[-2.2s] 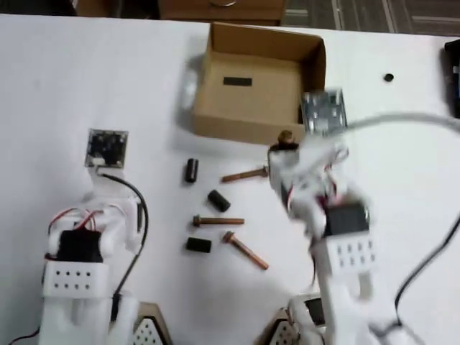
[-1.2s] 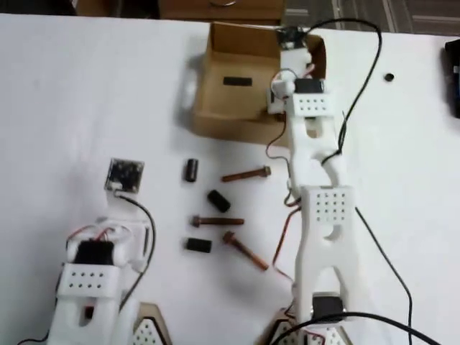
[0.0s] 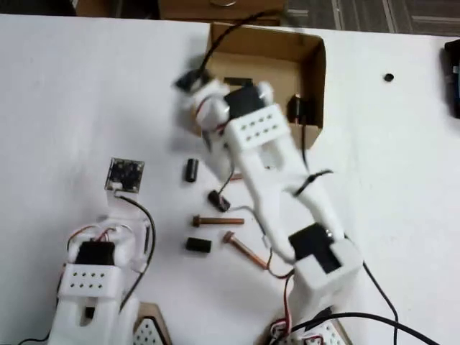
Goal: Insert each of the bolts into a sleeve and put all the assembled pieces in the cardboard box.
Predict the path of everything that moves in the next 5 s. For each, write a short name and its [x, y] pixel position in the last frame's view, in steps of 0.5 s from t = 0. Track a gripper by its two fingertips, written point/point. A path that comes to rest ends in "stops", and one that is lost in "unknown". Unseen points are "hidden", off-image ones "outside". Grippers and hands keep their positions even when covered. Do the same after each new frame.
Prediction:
black sleeve: [218, 201] [218, 201] hidden hidden hidden hidden [395, 161] hidden hidden hidden hidden
left gripper: [132, 230]/[122, 229] [132, 230]/[122, 229] [132, 230]/[122, 229] [132, 230]/[122, 229] [133, 226]/[123, 224] [136, 216]/[126, 212] [175, 185]/[163, 173] [227, 169]/[223, 149] [249, 178]/[246, 158] [251, 180]/[249, 166] [254, 170]/[252, 162]
right gripper: [218, 147]/[234, 137] [203, 198]/[219, 184] [208, 205]/[224, 190] [212, 209]/[225, 197] [231, 188]/[242, 180] [266, 148]/[279, 143] [365, 160]/[379, 160] [393, 183]/[409, 185] [395, 192]/[411, 195] [391, 194]/[407, 198] [374, 189]/[390, 191]

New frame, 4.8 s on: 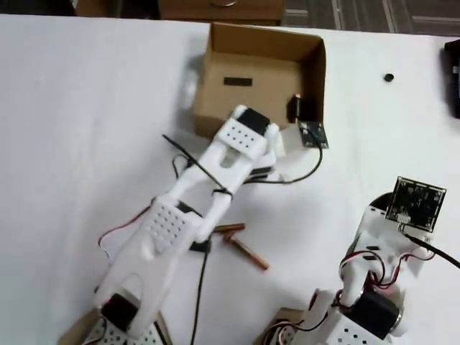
black sleeve: hidden hidden [313, 174] [264, 191] [215, 208] [205, 221] [203, 222] [205, 220] [207, 221] [208, 219] [212, 214]
copper bolt: [247, 177] [251, 155] [239, 144] [199, 148] [160, 153] [176, 162] [188, 169] [190, 173] [191, 174] [195, 177] [202, 182]
left gripper: [252, 179]/[251, 171] [256, 157]/[253, 149] [243, 146]/[238, 140] [204, 152]/[196, 149] [165, 158]/[155, 157] [183, 163]/[171, 163] [196, 170]/[183, 170] [197, 176]/[185, 174] [199, 178]/[186, 176] [202, 180]/[189, 178] [208, 183]/[196, 181]
right gripper: [390, 195]/[406, 198] [348, 180]/[365, 181] [304, 178]/[320, 177] [257, 197]/[271, 193] [209, 216]/[222, 208] [199, 227]/[212, 221] [197, 228]/[210, 223] [199, 226]/[212, 222] [200, 226]/[213, 222] [202, 225]/[215, 219] [206, 220]/[219, 213]

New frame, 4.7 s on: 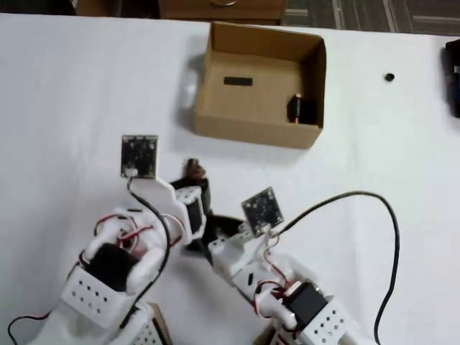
black sleeve: [209, 217] [215, 212] [224, 205] [227, 202] [287, 157] [291, 92] hidden hidden hidden [276, 108] [274, 107]
copper bolt: [197, 178] [206, 185] [222, 180] [227, 195] [288, 154] [291, 90] [292, 92] [294, 103] hidden [277, 109] [275, 109]
left gripper: [204, 181]/[191, 179] [212, 185]/[200, 183] [219, 197]/[207, 192] [221, 203]/[209, 196] [179, 173]/[170, 169] [150, 209]/[141, 206] [145, 223]/[136, 220] [143, 230]/[134, 228] [143, 230]/[134, 228] [143, 230]/[134, 228] [131, 230]/[123, 229]
right gripper: [203, 224]/[216, 217] [209, 217]/[222, 210] [218, 207]/[231, 202] [220, 204]/[234, 198] [278, 156]/[295, 156] [282, 93]/[298, 92] [284, 92]/[300, 92] [288, 102]/[301, 102] [280, 109]/[293, 108] [284, 108]/[302, 107] [268, 117]/[288, 116]

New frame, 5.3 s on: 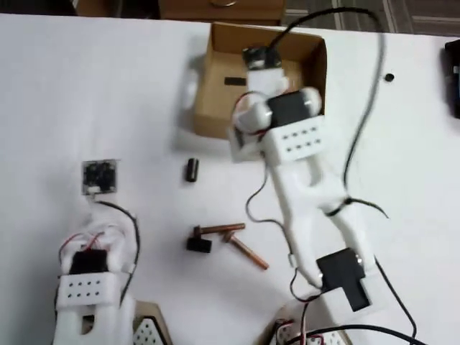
black sleeve: [192, 170] [192, 170] [192, 170] [192, 170] [193, 174] [221, 141] [274, 109] [287, 105] [303, 100] hidden hidden
left gripper: [118, 229]/[109, 229] [102, 231]/[93, 232] [102, 231]/[93, 232] [102, 231]/[93, 232] [102, 231]/[93, 232] [100, 224]/[91, 225] [113, 197]/[105, 201] [156, 199]/[149, 199] [162, 213]/[153, 212] [185, 209]/[176, 208] [224, 204]/[206, 192]
right gripper: [247, 140]/[268, 138] [183, 157]/[204, 156] [183, 167]/[203, 165] [183, 170]/[201, 169] [185, 172]/[200, 171] [214, 136]/[227, 135] [269, 103]/[282, 106] [281, 99]/[295, 103] [296, 95]/[310, 98] [312, 90]/[325, 94] [352, 86]/[365, 91]

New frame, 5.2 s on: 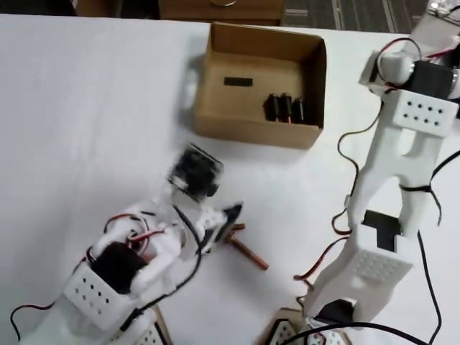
black sleeve: hidden [385, 102] [406, 121] [406, 121] [406, 121] [406, 121] [406, 123] [405, 124] [405, 124] [400, 122] [382, 116]
copper bolt: [218, 229] hidden [218, 229] [218, 229] [218, 229] [218, 229] [218, 229] [218, 229] [219, 229] [208, 195] [173, 177]
left gripper: [241, 204]/[216, 186] [203, 223]/[188, 193] [198, 227]/[194, 201] [201, 232]/[198, 207] [205, 238]/[202, 213] [209, 243]/[206, 219] [207, 241]/[205, 220] [205, 239]/[203, 221] [208, 235]/[207, 225] [200, 200]/[199, 191] [159, 181]/[159, 173]
right gripper: [375, 84]/[388, 90] [379, 96]/[392, 102] [401, 115]/[414, 121] [401, 115]/[414, 121] [401, 115]/[414, 121] [401, 115]/[414, 121] [401, 116]/[414, 123] [400, 118]/[413, 124] [400, 118]/[413, 124] [395, 116]/[408, 122] [377, 110]/[390, 116]

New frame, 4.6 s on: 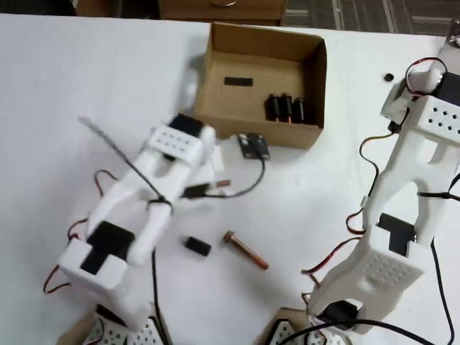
black sleeve: [399, 121] [378, 115] [376, 114] [372, 113] [365, 111] [364, 111] [363, 110] [362, 109] [357, 108] [335, 100] [337, 91]
copper bolt: [205, 186] [165, 175] [161, 185] [162, 192] [166, 197] stops
left gripper: [198, 191]/[196, 183] [149, 178]/[149, 170] [145, 189]/[145, 181] [146, 196]/[147, 186] [151, 201]/[151, 189] [152, 196]/[152, 180] [160, 186]/[148, 177] [154, 182]/[139, 183] [154, 180]/[140, 188] [159, 188]/[144, 198] [162, 187]/[145, 199]
right gripper: [394, 115]/[407, 121] [372, 109]/[386, 114] [370, 109]/[384, 114] [366, 108]/[380, 112] [359, 106]/[373, 110] [358, 106]/[372, 109] [357, 105]/[370, 108] [356, 104]/[370, 108] [351, 103]/[365, 106] [329, 96]/[343, 98] [331, 86]/[345, 88]

